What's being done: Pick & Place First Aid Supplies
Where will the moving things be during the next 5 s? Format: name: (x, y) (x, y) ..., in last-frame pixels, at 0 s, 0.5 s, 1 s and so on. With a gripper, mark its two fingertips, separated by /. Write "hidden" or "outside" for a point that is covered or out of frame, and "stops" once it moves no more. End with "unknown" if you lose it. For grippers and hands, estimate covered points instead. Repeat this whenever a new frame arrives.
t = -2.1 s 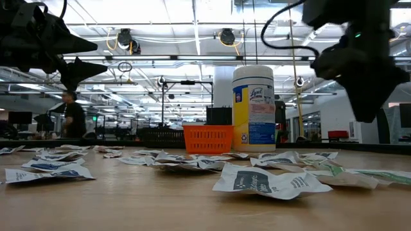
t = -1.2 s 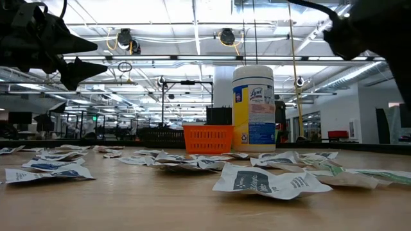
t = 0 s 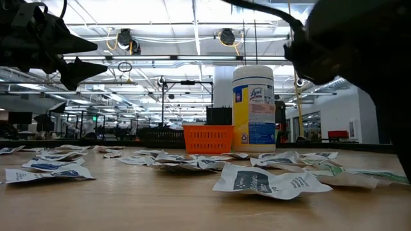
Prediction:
white packet with green print: (383, 177) hidden hidden hidden (402, 108) (367, 110) (351, 111) (330, 115) (301, 121) hidden hidden
robot's right gripper: outside outside (391, 85)/(391, 85) outside outside (364, 118)/(364, 118) (347, 115)/(347, 115) (318, 118)/(319, 118) (280, 117)/(280, 117) (262, 126)/(263, 126) (259, 128)/(264, 130)

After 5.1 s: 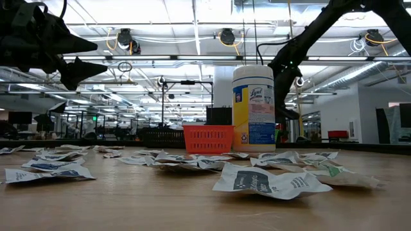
white packet with green print: (315, 160) (315, 160) (315, 160) (315, 160) (315, 160) (315, 160) (315, 160) (315, 160) (315, 160) (314, 158) (313, 146)
robot's right gripper: (257, 127)/(264, 131) (274, 120)/(283, 123) (307, 124)/(317, 126) (334, 130)/(346, 133) (350, 138)/(363, 141) (384, 148)/(396, 150) (392, 148)/(404, 149) (332, 130)/(348, 133) (286, 135)/(306, 139) (300, 157)/(322, 159) (306, 169)/(319, 171)

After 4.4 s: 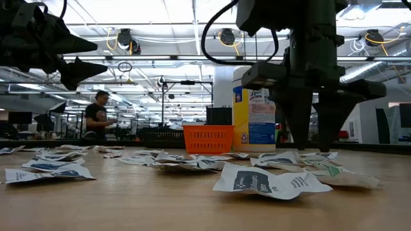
white packet with green print: (315, 160) (313, 149) (312, 137) (317, 120) (334, 95) (343, 100) (337, 105) (334, 110) (336, 117) (309, 120) hidden
robot's right gripper: (297, 154)/(319, 157) (303, 168)/(321, 170) (309, 166)/(310, 166) (324, 122)/(324, 122) (338, 99)/(338, 99) (354, 112)/(354, 112) (341, 112)/(341, 112) (336, 116)/(336, 116) (346, 122)/(346, 122) (308, 130)/(308, 130) (267, 124)/(267, 124)

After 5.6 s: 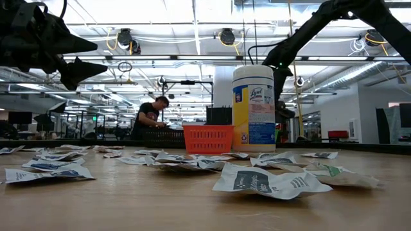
robot's right gripper: (257, 130)/(259, 131) (255, 125)/(263, 128) (284, 125)/(291, 125) (315, 128)/(323, 129) (332, 128)/(341, 130) (339, 120)/(349, 122) (397, 117)/(409, 120) outside (386, 115)/outside (319, 118)/(369, 126) (291, 143)/(332, 149)

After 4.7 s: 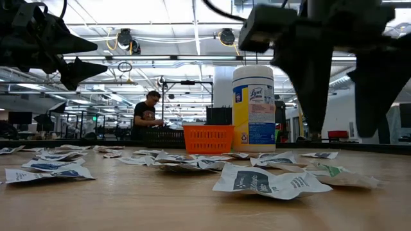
white packet with green print: (342, 175) (342, 175) (344, 172) (354, 160) (369, 123) (388, 72) (383, 80) (375, 97) (362, 110) (336, 117) (290, 119)
robot's right gripper: (311, 138)/(358, 144) (296, 152)/(339, 158) (301, 174)/(339, 180) (310, 175)/(320, 177) (330, 126)/(330, 126) (365, 71)/(366, 71) (360, 79)/(360, 79) (357, 106)/(357, 106) (347, 114)/(347, 114) (336, 123)/(336, 123) (285, 120)/(285, 120)

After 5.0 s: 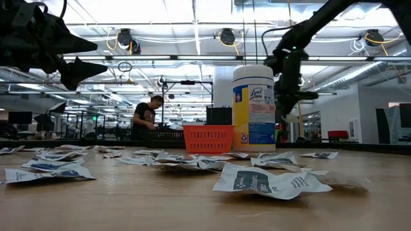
robot's right gripper: (285, 120)/(285, 120) (266, 127)/(266, 127) (259, 130)/(260, 130) (266, 124)/(275, 126) (279, 124)/(289, 124) (315, 126)/(326, 126) (347, 130)/(363, 131) (359, 125)/(377, 129) outside (409, 128)/outside (309, 127)/(344, 133)

